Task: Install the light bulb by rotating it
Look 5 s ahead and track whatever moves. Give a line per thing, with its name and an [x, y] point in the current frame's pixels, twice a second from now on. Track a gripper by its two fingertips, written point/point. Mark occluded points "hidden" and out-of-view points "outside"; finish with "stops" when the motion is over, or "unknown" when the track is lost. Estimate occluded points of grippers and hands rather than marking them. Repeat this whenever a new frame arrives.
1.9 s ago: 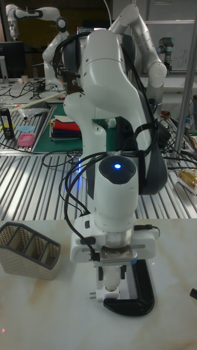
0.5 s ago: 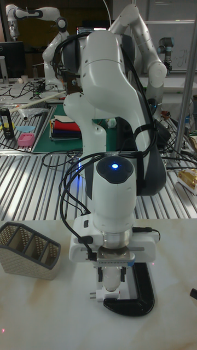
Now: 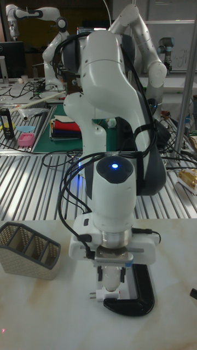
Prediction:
robot gripper: [100, 280]/[122, 282] [100, 279]/[122, 283] [100, 278]/[122, 284] [100, 277]/[121, 285] [100, 276]/[121, 285] [100, 276]/[120, 286] [100, 275]/[119, 287] [100, 274]/[118, 288] [101, 273]/[117, 288] [101, 272]/[116, 289] [102, 271]/[114, 290]

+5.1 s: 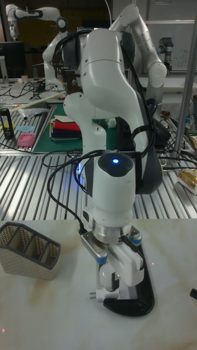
black C-clamp: [130, 276] [130, 276] [131, 278] [131, 279] stops
robot gripper: [102, 271]/[114, 290] [102, 270]/[113, 291] [103, 268]/[111, 291] [104, 268]/[111, 292] [104, 268]/[111, 292] [104, 268]/[112, 293] [104, 267]/[114, 295] [103, 266]/[116, 297] [103, 264]/[119, 297] [103, 261]/[125, 291] [103, 259]/[130, 285]

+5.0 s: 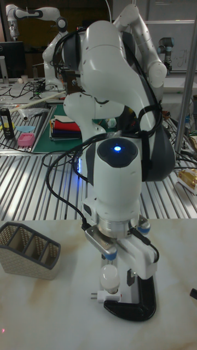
robot gripper: [103, 259]/[130, 285] [92, 257]/[122, 277] [82, 258]/[116, 272] [74, 261]/[110, 269] [79, 268]/[116, 271] [90, 278]/[128, 276] [91, 282]/[128, 279] [92, 282]/[127, 279] [93, 281]/[126, 279] [94, 281]/[124, 279] [95, 281]/[123, 278]

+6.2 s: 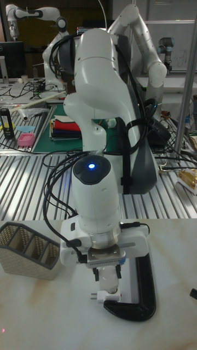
white light bulb: [109, 279] [121, 276] [128, 274] [129, 275] [129, 275] [129, 276] [127, 275] [127, 276] [127, 277] stops
white plug-in bulb socket: [108, 296] [117, 297] [123, 297] stops
black C-clamp: [132, 280] [138, 279] [142, 278] stops
robot gripper: [97, 281]/[120, 278] [109, 276]/[132, 276] [117, 273]/[139, 275] [117, 273]/[140, 277] [117, 275]/[140, 277] [118, 276]/[140, 276] [116, 275]/[139, 275] [116, 276]/[139, 276] [116, 277]/[139, 277] stops

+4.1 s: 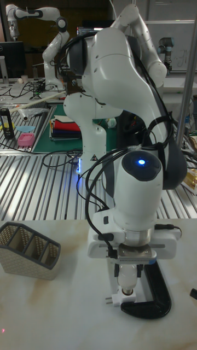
white light bulb: [127, 277] [127, 277] [127, 277] [128, 279] [128, 281] [129, 282] [129, 282] [129, 283] [129, 282] stops
robot gripper: [116, 277]/[139, 277] [116, 277]/[139, 278] [116, 277]/[139, 278] [117, 279]/[140, 280] [117, 281]/[140, 282] [118, 281]/[141, 282] [118, 282]/[141, 284] [118, 284]/[141, 286] [118, 283]/[141, 285] [118, 282]/[141, 284] [118, 281]/[140, 284]

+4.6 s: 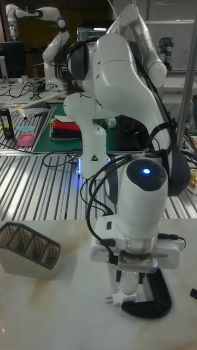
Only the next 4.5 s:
robot gripper: [118, 282]/[141, 284] [117, 281]/[140, 284] [117, 280]/[140, 284] [116, 279]/[139, 284] [116, 278]/[138, 285] [116, 277]/[138, 285] [116, 277]/[138, 285] [116, 276]/[137, 286] [116, 275]/[137, 287] [116, 275]/[136, 288]

